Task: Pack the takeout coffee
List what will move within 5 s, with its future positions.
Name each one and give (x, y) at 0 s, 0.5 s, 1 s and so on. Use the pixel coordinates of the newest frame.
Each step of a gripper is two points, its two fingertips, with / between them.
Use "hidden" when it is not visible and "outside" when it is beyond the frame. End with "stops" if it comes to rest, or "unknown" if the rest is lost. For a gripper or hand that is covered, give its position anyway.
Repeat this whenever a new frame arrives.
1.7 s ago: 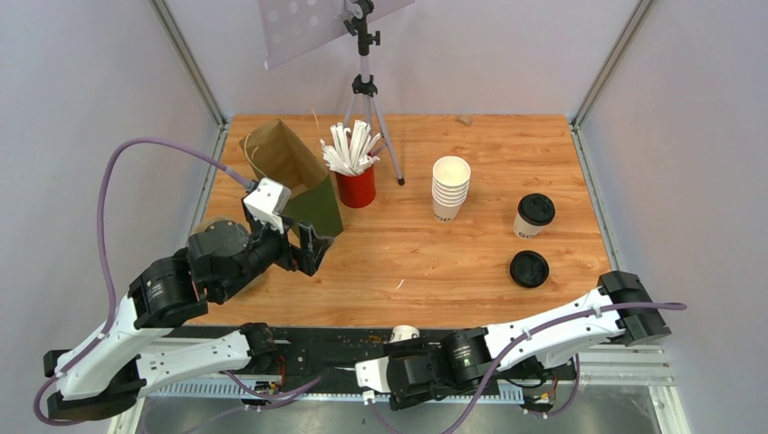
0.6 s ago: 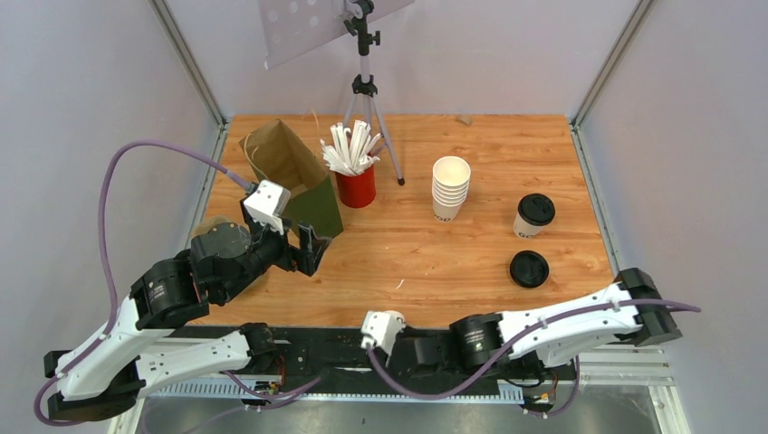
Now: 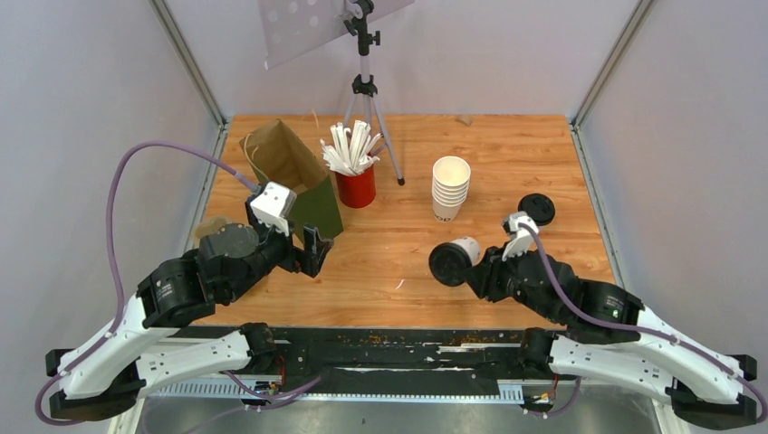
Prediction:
white coffee cup with black lid: (454, 260) (476, 196) (494, 147) (488, 166) (485, 180) (491, 181) (494, 182) (494, 182) (494, 182) hidden hidden
robot's left gripper: (297, 223)/(333, 239) (303, 229)/(338, 245) (306, 232)/(340, 249) (306, 232)/(340, 250) (308, 233)/(342, 250) (308, 227)/(343, 244) (275, 201)/(317, 212) (246, 207)/(289, 212) (245, 217)/(288, 221) (212, 194)/(256, 183) (240, 188)/(272, 181)
robot's right gripper: (461, 273)/(469, 270) (490, 199)/(498, 199) (504, 152)/(510, 155) (494, 170)/(497, 174) (495, 176)/(500, 182) (497, 170)/(508, 182) (501, 164)/(517, 177) (500, 158)/(514, 161) (495, 165)/(512, 169) (442, 176)/(468, 172) (419, 215)/(444, 205)

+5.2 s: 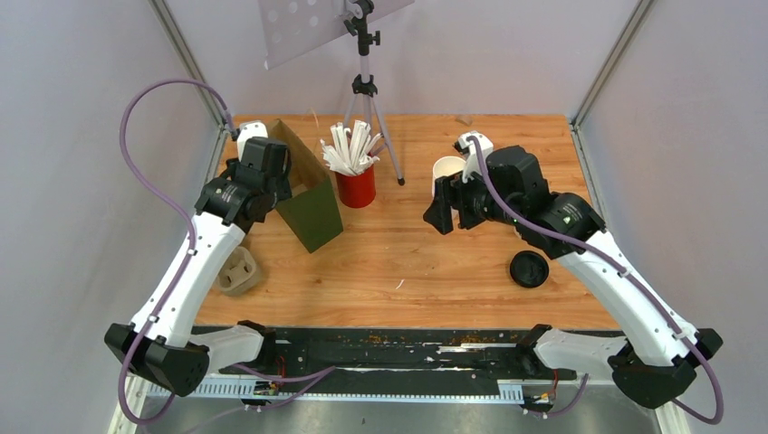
green paper bag: (295, 185) (295, 185) (295, 185) (296, 188) (308, 201) (346, 218) (384, 235) (386, 233) stops
robot's left gripper: (251, 192)/(275, 186) (258, 188)/(258, 188) (251, 193)/(279, 185) (254, 178)/(267, 175) (262, 190)/(262, 190) (306, 208)/(306, 208) (369, 203)/(369, 203) (364, 189)/(375, 200) (309, 148)/(344, 163) (227, 192)/(266, 183) (211, 243)/(239, 230)
robot's right gripper: (425, 216)/(451, 204) (427, 207)/(452, 193) (424, 213)/(449, 202) (421, 207)/(447, 197) (420, 202)/(448, 191) (421, 188)/(450, 176) (463, 161)/(499, 153) (465, 171)/(500, 164) (455, 213)/(489, 200) (453, 218)/(486, 202) (449, 231)/(478, 215)

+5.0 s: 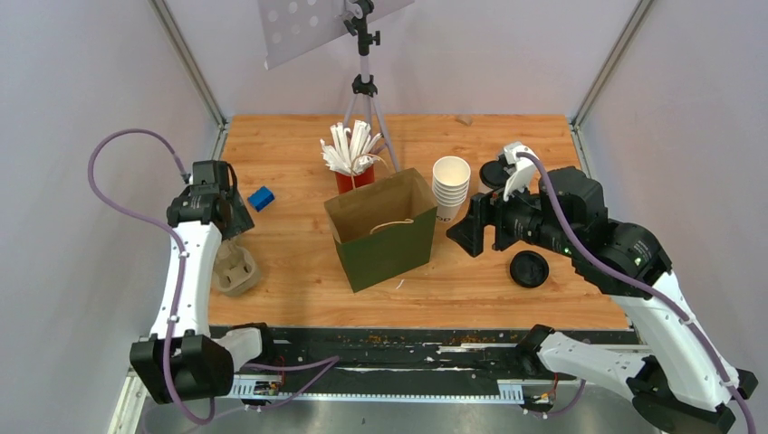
robot's left gripper: (211, 243)/(239, 230) (212, 255)/(233, 245) (213, 252)/(230, 244) (211, 255)/(228, 247) (218, 252)/(225, 249) (210, 253)/(229, 244) (208, 255)/(229, 245) (210, 253)/(228, 244) (216, 255)/(229, 248) (213, 252)/(224, 246) (211, 255)/(223, 249)

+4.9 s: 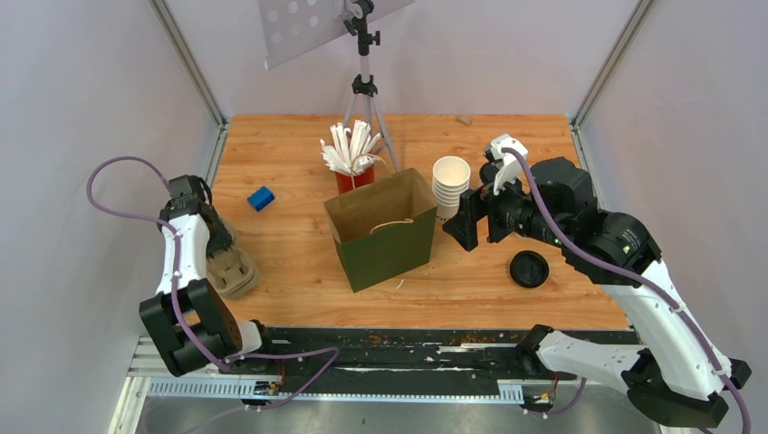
robot's left gripper: (211, 255)/(223, 249) (212, 255)/(223, 249) (212, 255)/(224, 249) (210, 258)/(227, 250) (214, 253)/(223, 249) (211, 250)/(219, 246) (213, 225)/(219, 221) (213, 240)/(233, 230) (212, 235)/(229, 223) stops
robot's right gripper: (445, 225)/(476, 205) (445, 225)/(476, 205) (445, 225)/(476, 205) (445, 225)/(476, 205) (444, 225)/(476, 205) (444, 226)/(474, 206) (441, 229)/(470, 210) (442, 237)/(469, 220) stops

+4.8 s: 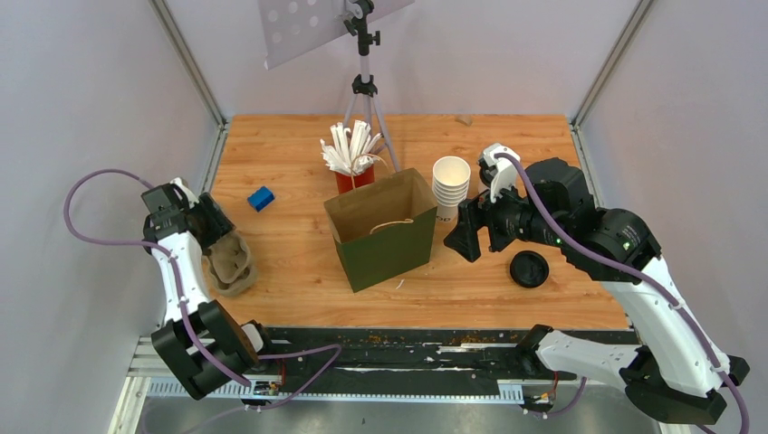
brown pulp cup carrier: (223, 246) (223, 245) (223, 245) (224, 245) (224, 245) (220, 240) (222, 223) (234, 190) (257, 178) (283, 186) (321, 188)
robot's left gripper: (214, 240)/(232, 227) (201, 238)/(216, 226) (208, 245)/(222, 233) (214, 245)/(226, 234) (218, 242)/(226, 235) (209, 236)/(217, 229) (216, 228)/(224, 220) (225, 186)/(234, 179) (252, 173)/(262, 169) (281, 179)/(291, 179) (317, 179)/(327, 183)
robot's right gripper: (446, 240)/(475, 219) (445, 241)/(474, 221) (444, 242)/(472, 223) (442, 243)/(471, 223) (442, 243)/(471, 223) (442, 243)/(471, 224) (444, 244)/(473, 226) (450, 248)/(478, 231) (417, 221)/(442, 226) (399, 203)/(419, 221) (397, 214)/(406, 221)

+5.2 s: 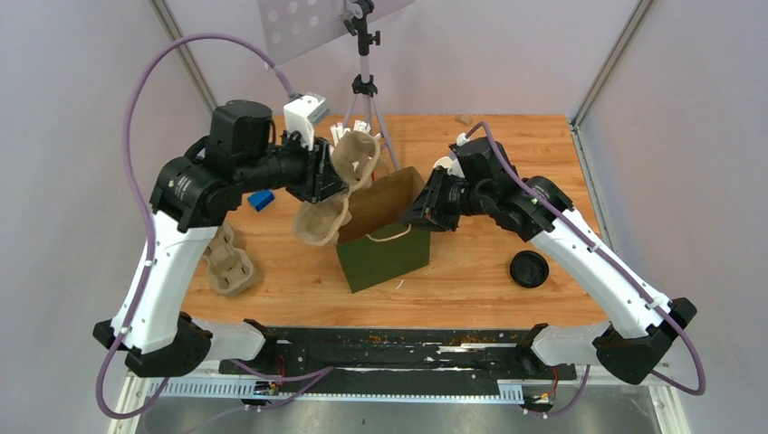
green paper bag: (382, 229) (385, 245) (385, 246) (386, 249) stops
brown pulp cup carrier: (337, 188) (356, 177) (371, 182) (373, 191) (376, 204) (379, 217) (380, 228) (382, 231) (382, 235) (382, 240) (383, 255)
robot's left gripper: (337, 181)/(346, 186) (357, 168)/(366, 174) (371, 174)/(380, 180) (373, 186)/(382, 191) (377, 197)/(386, 202) (380, 211)/(389, 216) (381, 222)/(390, 228) (383, 224)/(392, 229) (382, 229)/(392, 234) (382, 236)/(393, 242) (381, 233)/(397, 242)
robot's right gripper: (400, 218)/(403, 221) (407, 220)/(408, 221) (407, 224)/(408, 225) (413, 225)/(414, 226) (417, 226)/(418, 227) (421, 226)/(422, 227) (423, 228)/(424, 229) stops

